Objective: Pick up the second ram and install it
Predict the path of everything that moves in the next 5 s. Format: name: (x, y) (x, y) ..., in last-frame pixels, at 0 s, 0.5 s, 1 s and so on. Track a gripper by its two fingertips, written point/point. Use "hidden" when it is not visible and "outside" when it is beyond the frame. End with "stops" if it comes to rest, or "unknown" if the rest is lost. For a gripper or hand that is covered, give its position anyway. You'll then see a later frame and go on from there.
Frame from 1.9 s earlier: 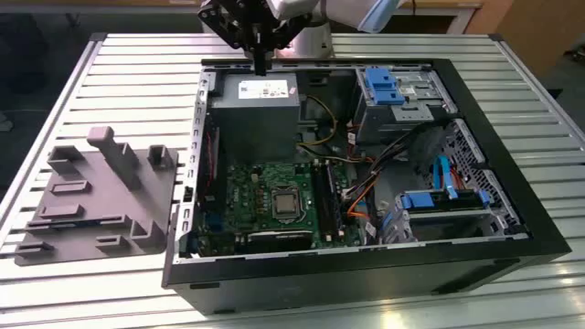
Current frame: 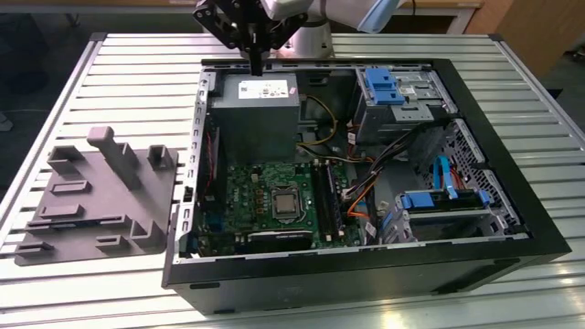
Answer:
gripper: (259, 75)/(258, 75) (257, 75)/(256, 75) (256, 75)/(255, 75) (254, 75)/(253, 75) (253, 75)/(252, 75) (251, 75)/(251, 75) (250, 75)/(250, 75) (249, 75)/(248, 75) (247, 75)/(246, 75) (245, 75)/(245, 75) (242, 75)/(242, 75)

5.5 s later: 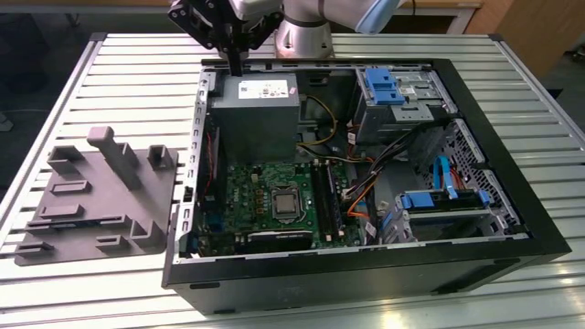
gripper: (239, 76)/(239, 76) (236, 76)/(236, 76) (233, 76)/(233, 76) (230, 76)/(230, 76) (226, 76)/(225, 76) (222, 76)/(222, 76) (219, 76)/(219, 76) (216, 76)/(215, 76) (212, 76)/(211, 76) (208, 76)/(208, 76) (205, 76)/(205, 76)

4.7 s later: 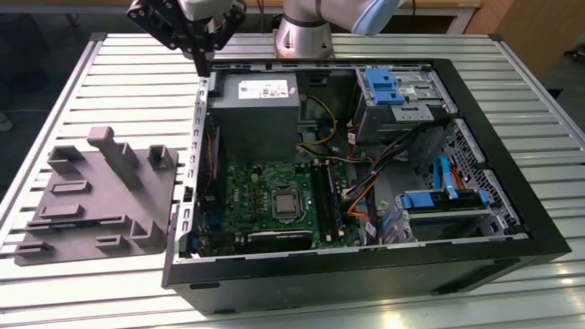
gripper: (207, 76)/(207, 76) (204, 76)/(203, 76) (202, 77)/(202, 77) (200, 77)/(200, 77) (198, 77)/(198, 77) (196, 77)/(196, 77) (194, 77)/(194, 77) (192, 77)/(191, 77) (190, 77)/(189, 77) stops

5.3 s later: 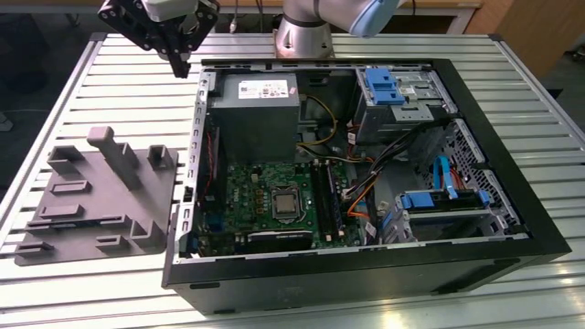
gripper: (184, 77)/(184, 77) (182, 78)/(181, 78) (179, 78)/(179, 78) (177, 78)/(176, 78) (175, 78)/(174, 78) (172, 79)/(172, 79) (170, 80)/(170, 80) (168, 80)/(168, 80) (166, 81)/(166, 81) stops

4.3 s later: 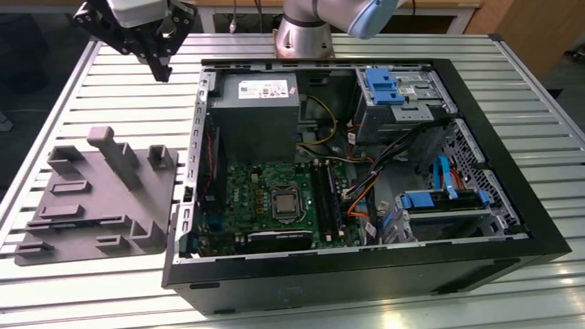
gripper: (165, 81)/(165, 81) (163, 82)/(162, 82) (160, 82)/(160, 82) (158, 83)/(158, 83) (156, 83)/(156, 83) (154, 83)/(153, 83) (151, 84)/(151, 84) (149, 84)/(148, 84) (146, 85)/(146, 85) stops

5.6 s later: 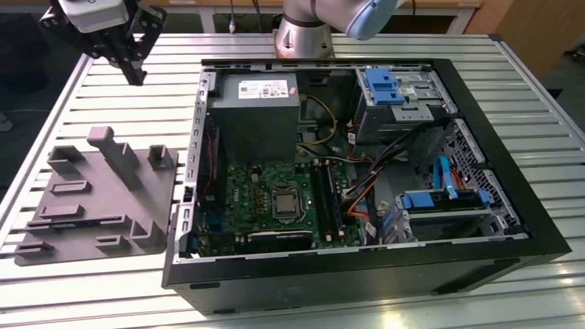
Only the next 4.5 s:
gripper: (139, 85)/(139, 85) (138, 85)/(137, 85) (136, 86)/(136, 86) (135, 86)/(135, 86) (134, 86)/(133, 86) (132, 86)/(131, 86) (130, 86)/(130, 86) (128, 86)/(128, 86) (126, 87)/(125, 87) (123, 87)/(122, 87)

